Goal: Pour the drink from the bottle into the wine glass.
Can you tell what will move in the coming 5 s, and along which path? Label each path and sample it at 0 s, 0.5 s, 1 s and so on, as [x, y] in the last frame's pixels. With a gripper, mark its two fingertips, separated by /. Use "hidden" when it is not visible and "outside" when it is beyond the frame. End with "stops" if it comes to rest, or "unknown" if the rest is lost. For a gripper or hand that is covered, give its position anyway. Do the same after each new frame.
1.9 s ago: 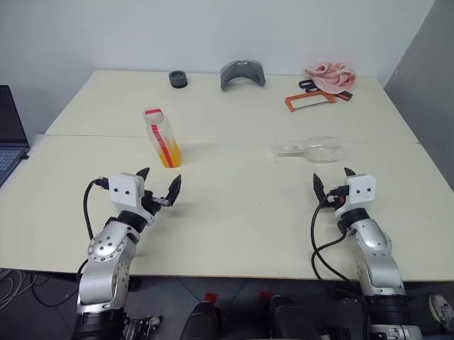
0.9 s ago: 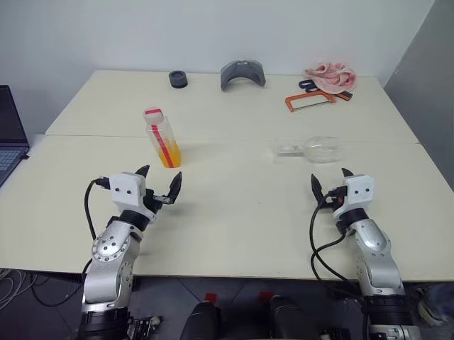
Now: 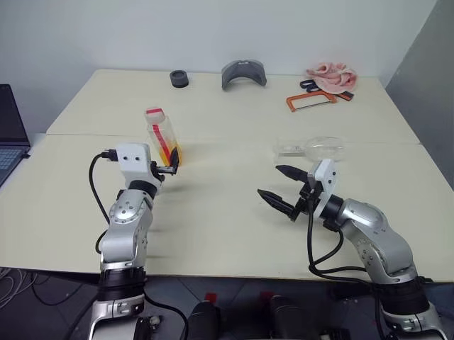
clear bottle with red stripe: [164, 140] [164, 140] [164, 140] [169, 141] [190, 146] [232, 166] [257, 179] [254, 183] [254, 181] [255, 178] [255, 177]
bottle cap with red stripe: [153, 115] [153, 115] [153, 115] [159, 115] [183, 121] [230, 141] [259, 155] [257, 160] [257, 157] [258, 153] [259, 152]
left gripper: [140, 145]/[176, 147] [142, 129]/[177, 130] [143, 121]/[177, 121] [154, 123]/[178, 123] [177, 129]/[197, 132] [229, 148]/[240, 162] [261, 160]/[266, 181] [264, 164]/[268, 184] [265, 162]/[268, 182] [264, 158]/[268, 178] [264, 157]/[268, 177]
right gripper: [258, 190]/[275, 166] [253, 198]/[268, 173] [250, 197]/[264, 170] [251, 195]/[265, 168] [253, 186]/[269, 159] [246, 173]/[265, 146] [242, 166]/[260, 139] [241, 169]/[250, 148] [251, 173]/[262, 141] [245, 158]/[269, 134] [243, 152]/[262, 138]

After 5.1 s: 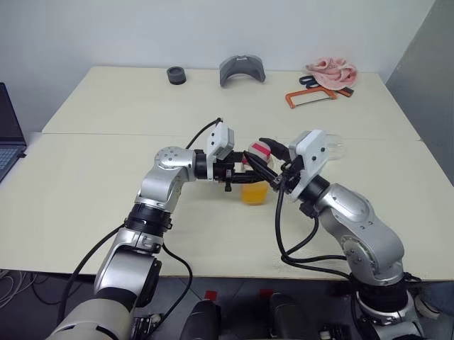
right gripper: [243, 152]/[260, 139] [244, 171]/[247, 147] [254, 154]/[279, 132] [243, 154]/[272, 137] [249, 149]/[269, 139] [248, 160]/[261, 146] [253, 174]/[266, 143] [248, 160]/[271, 130] [252, 157]/[279, 128] [253, 158]/[279, 130] [252, 160]/[276, 132]

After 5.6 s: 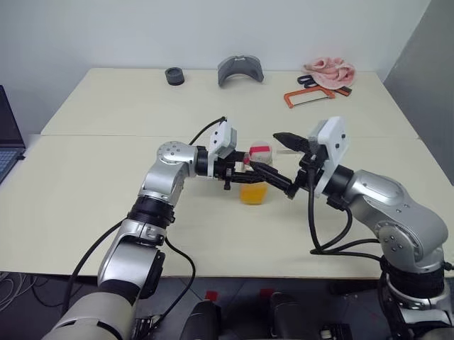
clear bottle with red stripe: [256, 176] [256, 176] [256, 176] [256, 176] [251, 175] [231, 161] [188, 139] [161, 137] [157, 137] stops
bottle cap with red stripe: [260, 152] [260, 152] [262, 151] [267, 145] [328, 185] [352, 208] hidden hidden [356, 210] stops
left gripper: [267, 158]/[270, 178] [267, 158]/[270, 178] [267, 158]/[271, 178] [267, 158]/[272, 178] [262, 157]/[267, 176] [235, 144]/[245, 159] [180, 122]/[200, 129] [151, 122]/[173, 127] [147, 140]/[175, 146] [154, 166]/[180, 177] [173, 179]/[193, 199]
right gripper: [250, 162]/[273, 135] [246, 161]/[265, 138] [248, 155]/[266, 140] [255, 150]/[274, 135] [316, 188]/[337, 180] [319, 205]/[340, 191] [270, 195]/[288, 168] [214, 174]/[233, 150] [218, 179]/[238, 157] [243, 183]/[265, 172] [262, 170]/[281, 173]

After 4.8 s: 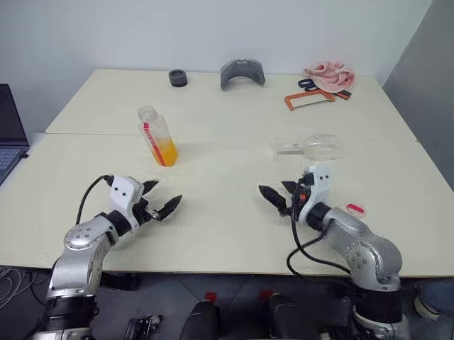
clear bottle with red stripe: [157, 137] [154, 138] [151, 139] [148, 140] [147, 140] [144, 141] [147, 140] [146, 140] [145, 140] [148, 140] [153, 139]
bottle cap with red stripe: [356, 210] [354, 210] [351, 208] [349, 208] [349, 207] [347, 206] [348, 207] [349, 208] [349, 208] [351, 208] [353, 209]
clear wine glass: [311, 147] [309, 147] [306, 146] [302, 141] [287, 121] [252, 136] [222, 145] [219, 147] [220, 147] [222, 147] [226, 147]
left gripper: [158, 181]/[182, 195] [180, 178]/[198, 201] [191, 177]/[207, 203] [201, 176]/[214, 205] [199, 173]/[213, 201] [184, 168]/[202, 192] [173, 160]/[194, 183] [166, 151]/[189, 175] [164, 145]/[187, 168] [160, 149]/[186, 170] [137, 171]/[166, 180]
right gripper: [258, 186]/[281, 181] [267, 163]/[285, 164] [276, 150]/[291, 149] [282, 138]/[296, 133] [270, 136]/[281, 135] [242, 148]/[251, 147] [216, 159]/[226, 156] [210, 165]/[223, 158] [208, 174]/[225, 159] [226, 184]/[242, 165] [241, 208]/[254, 180]

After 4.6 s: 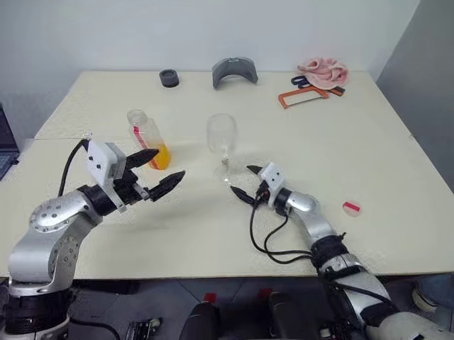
clear bottle with red stripe: [149, 140] [154, 139] [155, 138] [156, 138] [156, 137] [156, 137] [156, 137] [165, 127] [181, 109] [191, 96] [197, 90]
left gripper: [159, 150]/[185, 171] [131, 176]/[162, 183] [134, 157]/[163, 165] [136, 138]/[164, 147] [139, 132]/[165, 140] [141, 128]/[165, 135] [144, 125]/[165, 130] [160, 112]/[176, 122] [187, 91]/[196, 110] [205, 80]/[206, 101] [213, 78]/[208, 98]
right gripper: [231, 186]/[246, 166] [244, 214]/[256, 183] [238, 208]/[251, 175] [232, 203]/[245, 167] [230, 196]/[245, 160] [230, 188]/[246, 153] [229, 180]/[248, 146] [234, 172]/[255, 141] [242, 160]/[266, 134] [247, 158]/[271, 133] [257, 161]/[278, 134]

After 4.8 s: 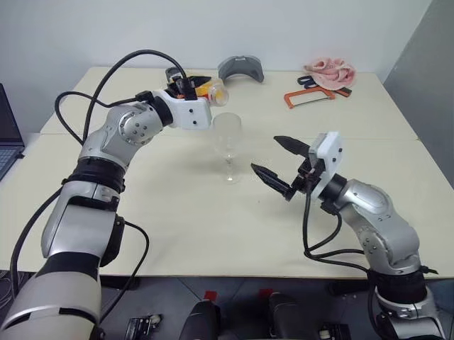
clear bottle with red stripe: [195, 91] [199, 87] [199, 82] [198, 78] [197, 74] [197, 72] [195, 70] [194, 69] [195, 70] [191, 84] [165, 119]
left gripper: [211, 78]/[207, 98] [215, 78]/[210, 97] [214, 72]/[209, 92] [214, 68]/[209, 88] [213, 64]/[209, 85] [213, 61]/[208, 83] [212, 61]/[207, 82] [211, 60]/[206, 81] [211, 61]/[206, 81] [204, 68]/[206, 91] [162, 102]/[177, 115]
right gripper: [251, 164]/[274, 137] [265, 157]/[284, 128] [263, 156]/[282, 129] [262, 158]/[281, 131] [261, 159]/[280, 133] [257, 162]/[275, 134] [256, 162]/[273, 133] [255, 162]/[272, 134] [254, 163]/[272, 135] [248, 164]/[266, 135] [225, 177]/[242, 145]

